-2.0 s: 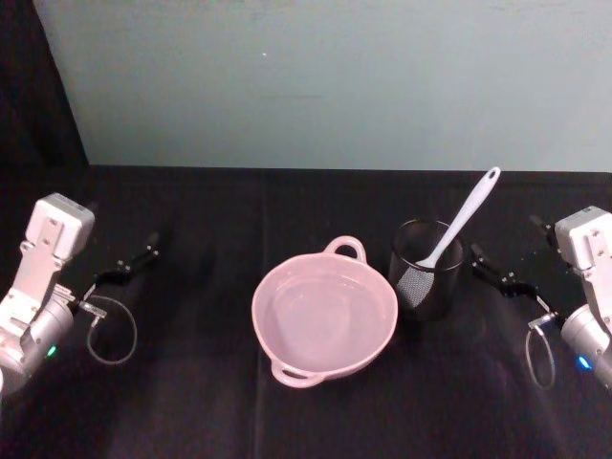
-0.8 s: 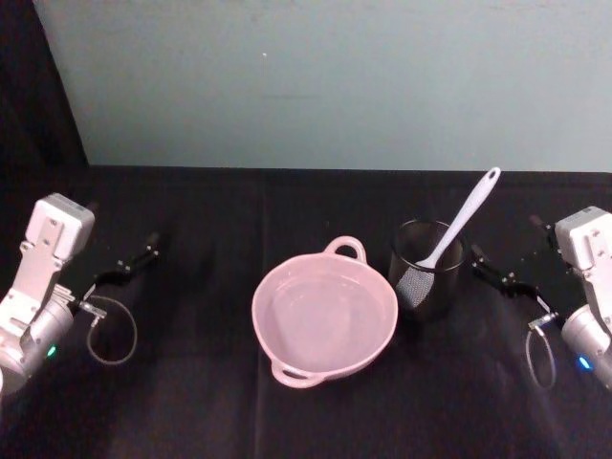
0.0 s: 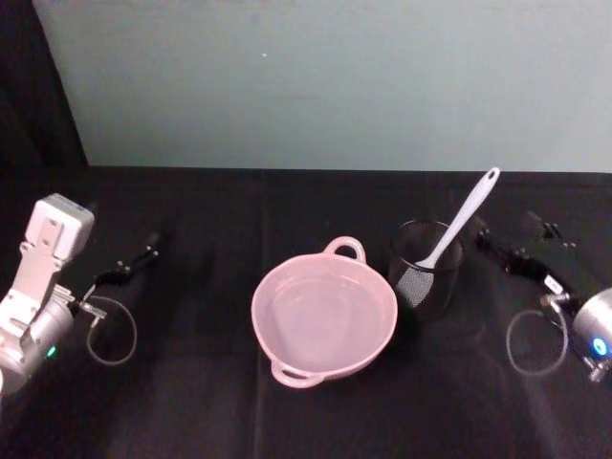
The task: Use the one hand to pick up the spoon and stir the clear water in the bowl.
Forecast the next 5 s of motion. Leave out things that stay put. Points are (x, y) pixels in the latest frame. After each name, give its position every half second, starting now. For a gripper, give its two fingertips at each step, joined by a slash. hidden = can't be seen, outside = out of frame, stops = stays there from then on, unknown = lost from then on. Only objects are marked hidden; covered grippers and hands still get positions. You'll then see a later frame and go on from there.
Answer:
pale lavender silicone spatula: (448, 238) (448, 238) (448, 238) (448, 238) (447, 227) (447, 201) (443, 167) (443, 160) (411, 193) (372, 234) (332, 274)
robot's right gripper: (475, 227)/(525, 221) (466, 192)/(493, 214) (457, 187)/(482, 203) (463, 189)/(480, 200) (472, 192)/(478, 195) (462, 164)/(469, 162) (454, 114)/(461, 110) (454, 113)/(461, 109) (450, 119)/(457, 114) (375, 160)/(381, 154) (329, 237)/(335, 230)

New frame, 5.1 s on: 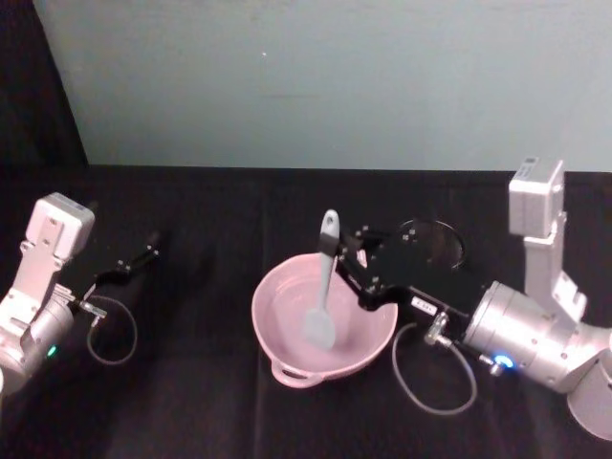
pale lavender silicone spatula: (324, 282) (306, 273) (337, 246) (330, 249) (310, 261) (301, 270) (308, 275) (315, 280) (307, 273) (320, 255) (355, 247)
robot's right gripper: (323, 246)/(329, 239) (302, 242)/(308, 236) (342, 202)/(348, 198) (357, 220)/(363, 214) (307, 244)/(313, 237) (311, 212)/(317, 207) (362, 192)/(368, 188) (345, 230)/(352, 224) (295, 248)/(301, 241) (328, 213)/(334, 209) (375, 202)/(381, 198)

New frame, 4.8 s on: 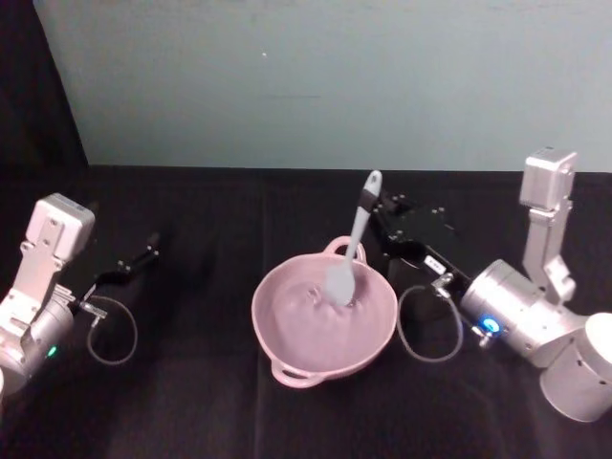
pale lavender silicone spatula: (353, 242) (359, 255) (306, 285) (320, 260) (347, 244) (337, 261) (301, 284) (304, 270) (338, 254) (348, 263) (319, 272)
robot's right gripper: (365, 200)/(371, 197) (361, 218)/(368, 213) (306, 250)/(312, 243) (309, 225)/(316, 220) (362, 199)/(369, 195) (349, 219)/(356, 214) (291, 256)/(297, 249) (296, 230)/(303, 225) (342, 211)/(348, 206) (354, 223)/(361, 218) (288, 256)/(295, 249)

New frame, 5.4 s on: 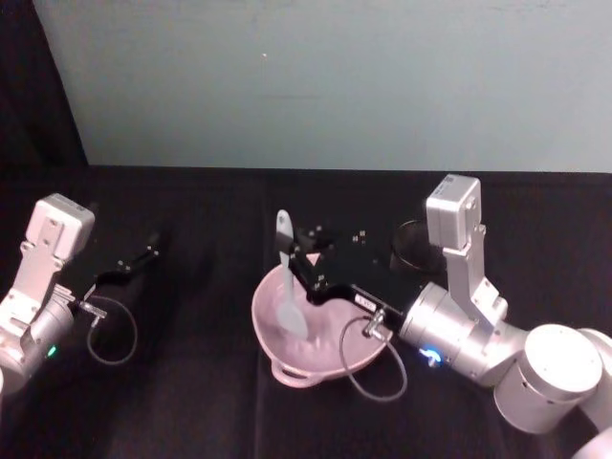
pale lavender silicone spatula: (289, 277) (314, 273) (338, 268) (344, 259) (344, 250) (344, 241) (320, 269) (321, 244) (330, 207) (395, 156) (436, 157)
robot's right gripper: (280, 241)/(287, 235) (336, 206)/(343, 201) (349, 224)/(355, 218) (296, 249)/(302, 242) (295, 221)/(301, 215) (346, 201)/(353, 197) (327, 232)/(333, 226) (293, 242)/(300, 235) (335, 163)/(342, 156) (405, 101)/(413, 95) (450, 114)/(458, 110)

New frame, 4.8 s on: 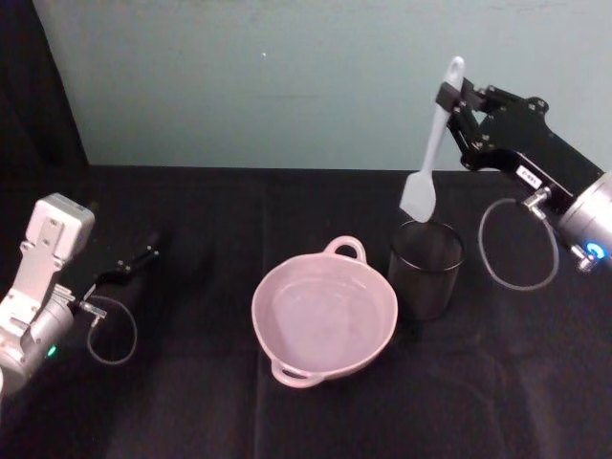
pale lavender silicone spatula: (433, 142) (440, 180) (436, 220) (442, 228) (444, 232) (444, 234) stops
robot's right gripper: (444, 98)/(452, 93) (448, 137)/(455, 132) (449, 174)/(455, 171) (462, 180)/(468, 180) (468, 185)/(472, 185) (456, 193)/(466, 195) (457, 203)/(481, 208) (469, 226)/(515, 209) (493, 221)/(545, 198) (492, 255)/(542, 233) (493, 253)/(543, 232)

